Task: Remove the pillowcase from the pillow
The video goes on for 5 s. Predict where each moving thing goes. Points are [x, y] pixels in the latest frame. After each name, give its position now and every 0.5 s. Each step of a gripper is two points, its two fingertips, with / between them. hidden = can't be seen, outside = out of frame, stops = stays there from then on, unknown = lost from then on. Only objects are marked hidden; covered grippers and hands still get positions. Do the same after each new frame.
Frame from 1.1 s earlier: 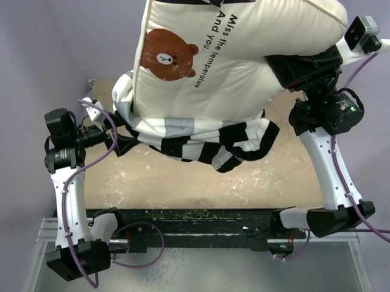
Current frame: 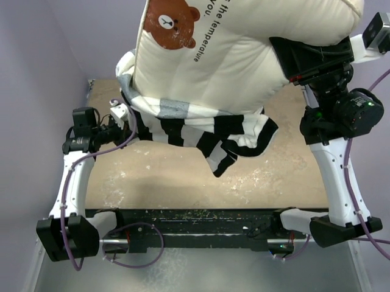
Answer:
cream pillow with bear print: [230, 43] [234, 50] [251, 59] [285, 51] [261, 68] [237, 89] [230, 127] [232, 150] stops
black and white striped pillowcase: [195, 126] [181, 126] [173, 137] [170, 165] [170, 158] [169, 149] [164, 145] stops
robot's left gripper: [137, 134]/[137, 134] [103, 136]/[103, 136] [104, 146]/[104, 146] [96, 145]/[96, 145] [118, 91]/[118, 91] [116, 83]/[135, 97] [110, 114]/[130, 123] [114, 126]/[132, 133] [117, 129]/[135, 134] [120, 141]/[139, 146] [126, 153]/[144, 161]
robot's right gripper: [277, 32]/[278, 26] [264, 43]/[266, 39] [284, 55]/[288, 53] [316, 45]/[320, 44] [283, 59]/[285, 60] [256, 78]/[258, 79] [255, 112]/[256, 114] [252, 136]/[266, 149] [264, 138]/[283, 149] [282, 143]/[302, 156] [278, 144]/[300, 154]

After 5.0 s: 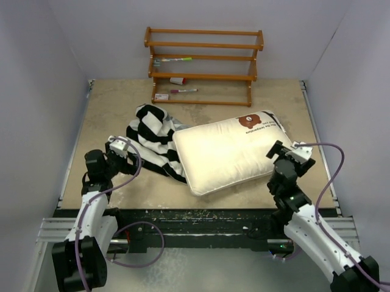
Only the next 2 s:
robot's left gripper: [126, 152]/[143, 160] [133, 155]/[148, 166] [117, 150]/[137, 157] [116, 155]/[136, 160] [116, 156]/[136, 160]
robot's right gripper: [280, 144]/[301, 155] [258, 153]/[281, 153] [257, 151]/[281, 150] [264, 154]/[287, 155] [263, 152]/[286, 153]

